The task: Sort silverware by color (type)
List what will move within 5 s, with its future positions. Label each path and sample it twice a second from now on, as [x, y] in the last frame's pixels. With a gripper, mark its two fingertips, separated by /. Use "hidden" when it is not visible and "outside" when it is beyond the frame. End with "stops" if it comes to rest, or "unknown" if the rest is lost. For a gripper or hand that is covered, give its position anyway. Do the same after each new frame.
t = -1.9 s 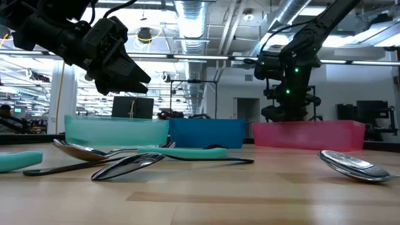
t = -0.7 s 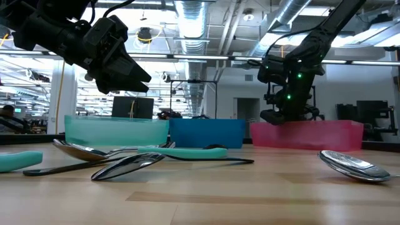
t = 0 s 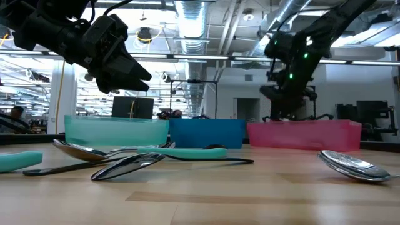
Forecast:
robot's left gripper: [148, 87]/[150, 78] [157, 56]/[156, 41] [134, 30]/[132, 13] [120, 25]/[116, 9] [118, 28]/[113, 12] [119, 33]/[111, 14] [119, 18]/outside [119, 17]/outside [120, 19]/outside [120, 37]/[114, 19] [120, 40]/[115, 23]
robot's right gripper: [271, 120]/[281, 119] [261, 69]/[268, 74] [268, 42]/[273, 49] [277, 35]/[278, 43] [278, 21]/[275, 31] [265, 22]/[260, 36] outside outside [294, 14]/[289, 30] [302, 48]/[300, 69] [322, 66]/[325, 81]

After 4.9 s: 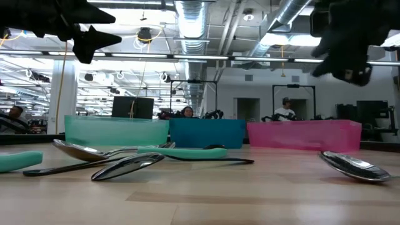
green-handled spoon: [365, 168] [365, 168] [365, 168] [365, 168] [368, 169] [371, 170] [358, 167] [333, 160] [308, 153] [233, 122] [169, 93]
robot's left gripper: [120, 39]/[115, 23] [120, 42]/[115, 26] [120, 42]/[115, 26] [120, 43]/[115, 27] [120, 43]/[115, 28] [120, 44]/[116, 29] [120, 45]/[116, 31] stops
robot's right gripper: [312, 56]/[313, 74] [343, 70]/[353, 85] [367, 91]/[382, 107] [398, 120]/outside outside outside outside outside [265, 146]/[265, 146] [195, 107]/[195, 107] [158, 85]/[159, 85]

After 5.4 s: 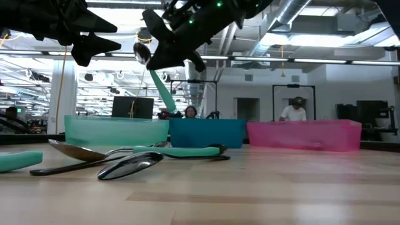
green-handled spoon: [155, 77] [154, 63] [153, 53] [153, 37] [145, 49] [132, 81] [129, 102] [131, 109] [132, 112] [130, 119] [119, 139]
robot's right gripper: [149, 68]/[149, 68] [145, 52]/[146, 53] [148, 48]/[149, 48] [151, 30]/[151, 30] [133, 42]/[133, 42] [128, 74]/[128, 74] [125, 88]/[126, 88] [125, 104]/[125, 104] [127, 109]/[127, 109] stops

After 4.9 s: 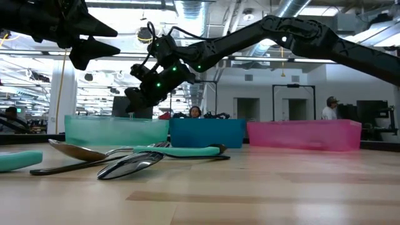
robot's right gripper: [127, 110]/[129, 109] [126, 111]/[131, 109] [125, 103]/[131, 102] [134, 91]/[138, 90] [154, 68]/[157, 66] [180, 27]/[183, 27] [222, 4]/[224, 5] outside outside/[292, 3] [285, 26]/[285, 30] [276, 42]/[275, 48]

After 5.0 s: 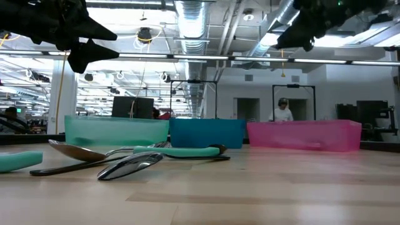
robot's left gripper: [118, 55]/[116, 40] [118, 53]/[114, 37] [104, 41]/[88, 17] [95, 70]/[77, 50] [94, 82]/[77, 63] [98, 83]/[84, 67] [99, 85]/[86, 70] [99, 87]/[87, 72] [102, 87]/[91, 73] stops
robot's right gripper: [276, 42]/[275, 48] [270, 22]/[266, 33] [260, 12]/[254, 25] [250, 42]/[245, 54] [218, 75]/[215, 82] [161, 64]/[161, 65] [126, 71]/[123, 70] [121, 114]/[115, 111] [126, 131]/[118, 126] stops

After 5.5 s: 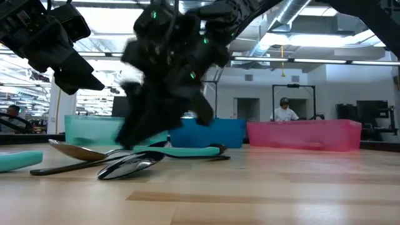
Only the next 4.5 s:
green-handled spoon: [135, 151] [133, 150] [132, 150] [135, 150] [143, 149] [149, 150] [154, 152] stops
silver spoon with pale blue handle: [127, 150] [125, 150] [123, 150] [127, 148] [143, 142] [154, 134] [149, 122] [142, 111] [150, 103] [158, 97]
robot's right gripper: [126, 141]/[117, 136] [129, 155]/[122, 151] [131, 156]/[129, 156] [135, 157]/[134, 155] [150, 146]/[149, 144] [152, 137]/[151, 135] [148, 123]/[147, 120] [144, 111]/[144, 109] [150, 105]/[150, 103] [158, 98]/[158, 96]

